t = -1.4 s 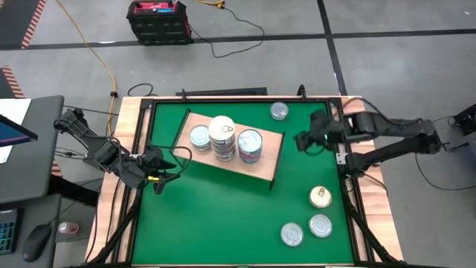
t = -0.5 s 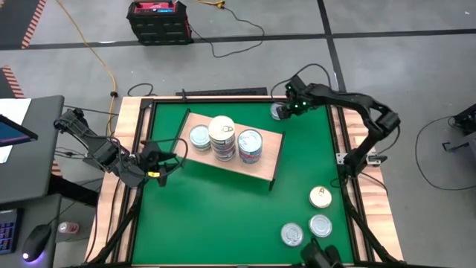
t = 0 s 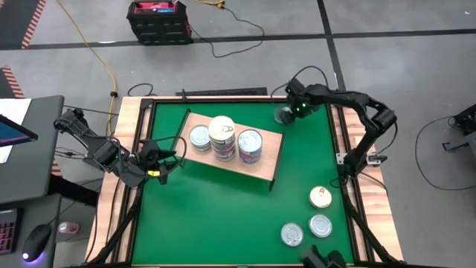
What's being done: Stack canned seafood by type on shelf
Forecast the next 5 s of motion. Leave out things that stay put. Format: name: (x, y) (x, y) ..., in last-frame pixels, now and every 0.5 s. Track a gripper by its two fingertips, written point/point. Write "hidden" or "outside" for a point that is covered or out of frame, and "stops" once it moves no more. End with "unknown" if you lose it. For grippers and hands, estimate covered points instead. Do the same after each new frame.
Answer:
small silver can: (283, 115) (288, 122) (293, 129) (296, 132) (297, 132) (298, 132) (300, 134) (294, 162) (294, 162) (293, 167) (293, 168)
robot's left gripper: (177, 153)/(182, 161) (177, 156)/(182, 164) (178, 158)/(182, 167) (178, 158)/(182, 166) (178, 157)/(182, 165) (178, 156)/(182, 164) (178, 156)/(182, 164) (178, 155)/(182, 164) (178, 152)/(182, 162) (190, 176)/(192, 188) (191, 184)/(192, 196)
robot's right gripper: (289, 122)/(298, 118) (297, 131)/(307, 125) (299, 133)/(308, 128) (305, 128)/(310, 126) (303, 127)/(307, 126) (308, 128)/(311, 127) (309, 132)/(309, 132) (302, 155)/(302, 155) (303, 156)/(303, 156) (296, 165)/(300, 163) (288, 169)/(292, 167)

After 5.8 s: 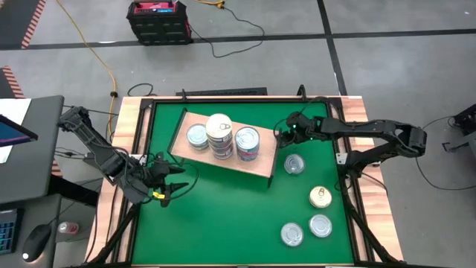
small silver can: (294, 165) (294, 165) (294, 165) (294, 165) (294, 165) (294, 165) (294, 165) (294, 165) (292, 166) (277, 175) (258, 185)
wooden shelf: (225, 145) (225, 142) (225, 142) (225, 142) (225, 142) (226, 139) (228, 134) stops
tall gold-lidded can stack: (220, 136) (220, 132) (220, 132) (220, 132) (220, 132) (222, 129) (226, 123) stops
blue and red can stack: (248, 144) (248, 138) (248, 138) (248, 138) (247, 138) (249, 134) (251, 127) stops
robot's left gripper: (187, 172)/(189, 184) (185, 166)/(188, 178) (183, 161)/(187, 172) (183, 162)/(187, 173) (183, 164)/(186, 175) (183, 163)/(186, 174) (183, 161)/(187, 172) (183, 163)/(187, 174) (193, 189)/(193, 201) (190, 210)/(187, 224) (213, 202)/(216, 213)
robot's right gripper: (281, 139)/(285, 137) (285, 127)/(289, 127) (292, 123)/(295, 123) (283, 139)/(285, 137) (278, 130)/(280, 128) (278, 118)/(280, 116) (277, 106)/(280, 105) (299, 134)/(302, 132) (302, 154)/(304, 153) (291, 174)/(293, 173) (270, 197)/(271, 195)

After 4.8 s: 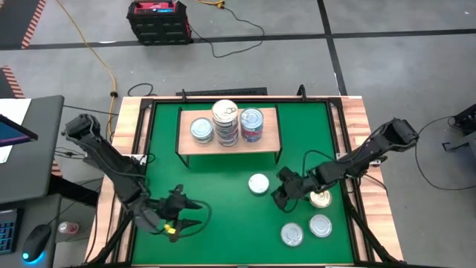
small silver can: (258, 185) (258, 185) (258, 187) (256, 195) (249, 194) (242, 180) (238, 163) (237, 170) (242, 185) (243, 189) (244, 189)
robot's left gripper: (201, 209)/(200, 222) (232, 189)/(238, 195) (248, 184)/(253, 187) (247, 191)/(247, 191) (242, 193)/(242, 193) (233, 192)/(233, 192) (230, 190)/(230, 191) (234, 165)/(239, 172) (242, 182)/(246, 189) (246, 196)/(249, 204) (229, 179)/(234, 184)
robot's right gripper: (272, 195)/(273, 193) (271, 196)/(273, 195) (282, 199)/(284, 198) (282, 203)/(284, 200) (272, 209)/(276, 201) (267, 204)/(272, 196) (267, 201)/(270, 192) (270, 208)/(275, 199) (272, 209)/(276, 200) (274, 214)/(277, 205) (273, 215)/(276, 206)

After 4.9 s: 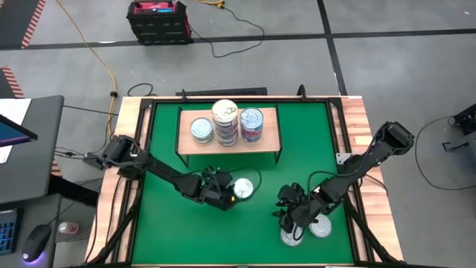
small silver can: (243, 189) (248, 189) (246, 183) (244, 176) (242, 174) (244, 177) (251, 180) (251, 180) (251, 184) (253, 189) (260, 194)
robot's left gripper: (229, 178)/(234, 184) (235, 186)/(236, 188) (232, 188)/(232, 188) (227, 192)/(227, 192) (230, 183)/(233, 187) (232, 171)/(238, 177) (241, 201)/(241, 209) (241, 204)/(243, 210) (241, 203)/(242, 209) (232, 195)/(233, 201) (242, 197)/(246, 205)
robot's right gripper: (273, 215)/(276, 206) (273, 215)/(277, 207) (272, 214)/(276, 206) (270, 210)/(274, 201) (265, 204)/(269, 194) (264, 204)/(269, 195) (266, 203)/(271, 195) (263, 184)/(269, 179) (257, 183)/(263, 175) (266, 196)/(269, 190) (266, 194)/(269, 189)

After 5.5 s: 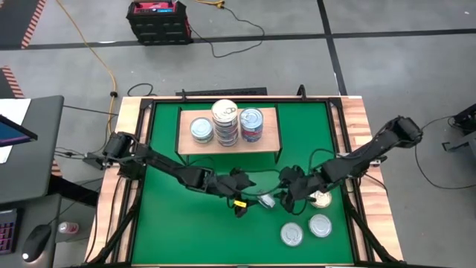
small silver can: (266, 199) (266, 199) (266, 199) (267, 194) (262, 158) (257, 124) (255, 118) stops
robot's left gripper: (255, 187)/(258, 203) (249, 190)/(252, 206) (242, 185)/(247, 200) (242, 191)/(246, 206) (237, 175)/(238, 190) (226, 175)/(224, 190) (220, 167)/(218, 183) (219, 166)/(217, 181) (219, 164)/(218, 180) (219, 160)/(219, 175) (219, 157)/(219, 171)
robot's right gripper: (275, 197)/(278, 188) (268, 208)/(272, 195) (263, 210)/(267, 198) (265, 208)/(267, 200) (267, 170)/(268, 161) (265, 123)/(265, 115) (259, 129)/(257, 118) (260, 124)/(258, 112) (262, 117)/(259, 107) (260, 111)/(257, 102) (262, 102)/(261, 99)

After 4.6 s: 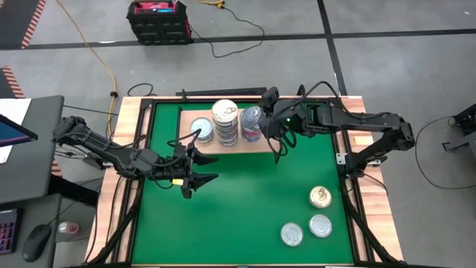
flat silver can: (292, 234) (292, 234) (292, 234) (292, 234) (292, 234) (292, 234) (290, 211) (283, 204) (281, 201) hidden hidden
robot's left gripper: (219, 160)/(219, 175) (219, 156)/(220, 170) (219, 160)/(220, 174) (222, 159)/(223, 173) (225, 164)/(227, 178) (229, 167)/(232, 180) (230, 170)/(233, 183) (230, 177)/(232, 191) (231, 173)/(234, 185) stops
robot's right gripper: (260, 110)/(258, 103) (261, 101)/(260, 98) (275, 98)/(277, 94) (273, 196)/(272, 192) (292, 221)/(289, 212) (294, 225)/(292, 218) (285, 200)/(285, 196) (286, 183)/(286, 180) (280, 203)/(283, 188) (280, 206)/(287, 192) (282, 209)/(285, 198)

